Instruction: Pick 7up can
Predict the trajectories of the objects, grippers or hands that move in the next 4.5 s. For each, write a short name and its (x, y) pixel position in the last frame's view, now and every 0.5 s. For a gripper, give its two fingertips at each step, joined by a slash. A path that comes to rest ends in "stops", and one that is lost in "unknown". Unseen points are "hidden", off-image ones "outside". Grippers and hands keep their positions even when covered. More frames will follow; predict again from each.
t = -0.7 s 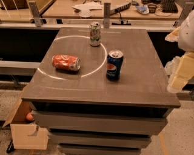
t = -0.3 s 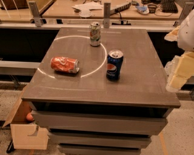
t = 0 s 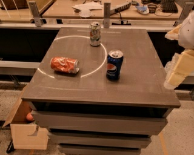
green and silver 7up can: (95, 34) (95, 34) (95, 34) (95, 34) (95, 34) (95, 34) (95, 34) (95, 34) (95, 32) (95, 29)
robot gripper: (168, 86)/(166, 36) (150, 63)/(160, 21) (138, 52)/(154, 16) (128, 48)/(148, 17) (119, 44)/(142, 17) (110, 41)/(133, 19) (99, 42)/(119, 23) (91, 43)/(108, 28) (90, 39)/(103, 28) (91, 35)/(102, 26)

